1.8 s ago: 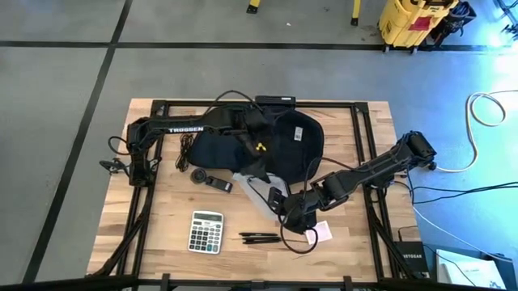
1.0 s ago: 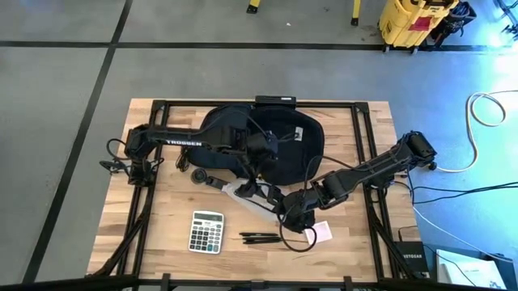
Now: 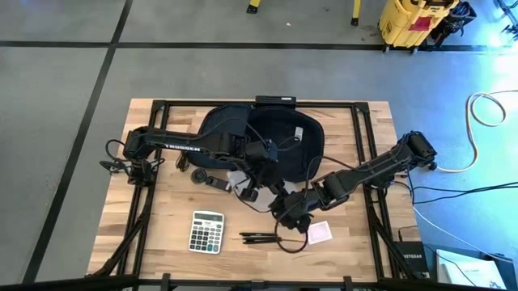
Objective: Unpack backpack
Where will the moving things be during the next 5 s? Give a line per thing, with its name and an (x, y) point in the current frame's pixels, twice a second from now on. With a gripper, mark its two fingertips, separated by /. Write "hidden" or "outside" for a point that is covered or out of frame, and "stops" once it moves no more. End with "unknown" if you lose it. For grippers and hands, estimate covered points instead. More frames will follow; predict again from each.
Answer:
translucent mesh zipper pouch: (261, 190) (264, 192) (271, 198) (287, 196) (291, 200) (295, 195) (295, 193) (296, 192) (297, 193) (300, 198) (303, 203)
pink sticky note pad: (318, 233) hidden (318, 233) (318, 233) (318, 233) (317, 233) (316, 233) hidden hidden hidden (299, 230)
robot's left gripper: (271, 188)/(271, 188) (270, 178)/(270, 178) (275, 181)/(275, 181) (279, 185)/(279, 185) (287, 204)/(287, 204) (290, 185)/(290, 185) (290, 183)/(290, 183) (290, 183)/(290, 183) (290, 185)/(290, 185) (294, 185)/(294, 185) (298, 195)/(298, 195)
robot's right gripper: (270, 209)/(268, 206) (276, 218)/(271, 201) (293, 224)/(293, 204) (316, 247)/(313, 228) (325, 253)/(320, 229) (321, 246)/(318, 223) (319, 241)/(315, 220) (318, 244)/(313, 224) (315, 245)/(312, 229) (307, 264)/(303, 245) (296, 250)/(294, 229)

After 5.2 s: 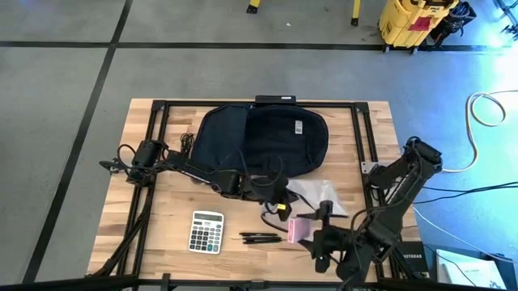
translucent mesh zipper pouch: (304, 205) (309, 208) (310, 211) (305, 213) (293, 208) (288, 206) stops
pink sticky note pad: (299, 230) (300, 224) (300, 219) (300, 216) (293, 206) (287, 202) (285, 202) stops
robot's left gripper: (299, 196)/(299, 196) (306, 197)/(306, 197) (306, 196)/(306, 196) (305, 198)/(305, 198) (296, 193)/(296, 193) (291, 191)/(291, 191) (289, 196)/(289, 196) stops
robot's right gripper: (295, 238)/(297, 218) (296, 227)/(302, 207) (295, 228)/(302, 206) (296, 224)/(306, 198) (291, 248)/(294, 221) (295, 287)/(296, 259) (268, 264)/(268, 244) (268, 260)/(267, 246) (263, 254)/(262, 243) (262, 253)/(261, 243) (264, 253)/(264, 247)

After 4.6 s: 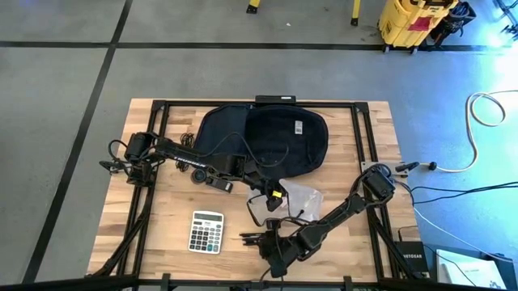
translucent mesh zipper pouch: (286, 203) (286, 204) (286, 205) (286, 206) (287, 209) (287, 213) (284, 215) (283, 216) (284, 217) (285, 207) (282, 196)
pink sticky note pad: (282, 200) (282, 201) (282, 202) (282, 204) (282, 207) (283, 213) (282, 213) (281, 214) (281, 214) (282, 205) (279, 193)
black pen: (261, 242) (267, 246) (273, 250) (278, 255) (287, 247) (265, 243) (269, 227) (281, 221) (301, 227) (311, 217) (305, 203)
robot's left gripper: (288, 194)/(288, 194) (288, 195)/(288, 195) (287, 196)/(287, 196) (288, 197)/(288, 197) (288, 200)/(288, 200) (289, 204)/(289, 204) (289, 203)/(289, 203) (288, 202)/(288, 202) (288, 202)/(288, 202) (290, 190)/(290, 190) (287, 176)/(287, 176)
robot's right gripper: (263, 254)/(262, 244) (264, 252)/(264, 247) (268, 248)/(268, 248) (279, 256)/(279, 256) (288, 246)/(288, 245) (266, 246)/(266, 245) (267, 222)/(267, 222) (272, 218)/(273, 211) (277, 252)/(275, 242) (274, 270)/(273, 261) (268, 246)/(268, 238)

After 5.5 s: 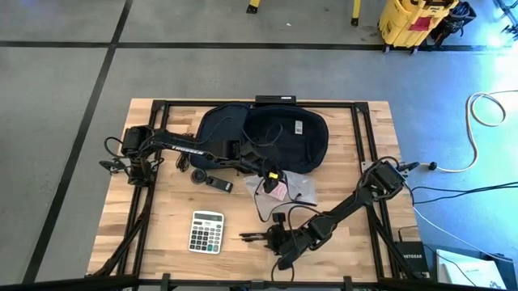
black pen: (258, 234) (258, 234) (258, 234) (258, 234) (256, 229) (252, 223) (252, 223) (252, 223) (252, 223) hidden hidden
robot's right gripper: (264, 245)/(263, 237) (266, 245)/(265, 238) (267, 242)/(267, 239) (274, 250)/(274, 250) (282, 247)/(282, 247) (267, 241)/(267, 231) (270, 244)/(264, 234) (263, 240)/(257, 234) (262, 238)/(255, 233) (265, 235)/(258, 231) (270, 241)/(267, 238)

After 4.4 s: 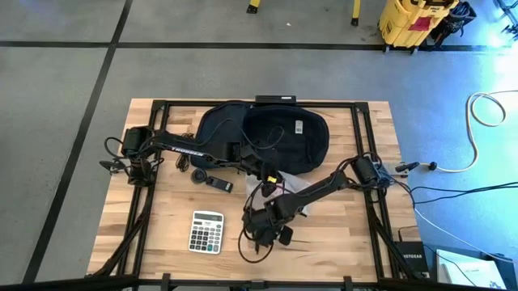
black pen: (257, 234) (258, 235) (259, 236) (263, 239) (273, 246) (277, 251) (275, 241) (275, 219) (275, 197) (284, 200) (288, 204)
robot's right gripper: (263, 236)/(256, 231) (268, 240)/(265, 237) (275, 245)/(272, 242) (274, 245)/(274, 244) (279, 252)/(279, 251) (282, 255)/(281, 254) (276, 241)/(276, 240) (272, 214)/(272, 213) (273, 201)/(272, 197) (278, 208)/(277, 199) (272, 250)/(266, 231)

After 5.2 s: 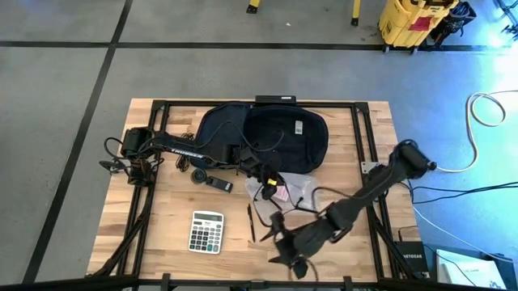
black pen: (288, 205) hidden hidden hidden hidden hidden hidden (298, 207) (299, 207) hidden hidden
robot's right gripper: (268, 259)/(261, 240) (263, 253)/(253, 240) (263, 238)/(251, 229) (260, 231)/(249, 227) (260, 229)/(250, 227) (264, 230)/(261, 230) (268, 238)/(267, 238) (269, 254)/(269, 254) (270, 255)/(269, 254) (265, 237)/(264, 236) (264, 225)/(264, 225)

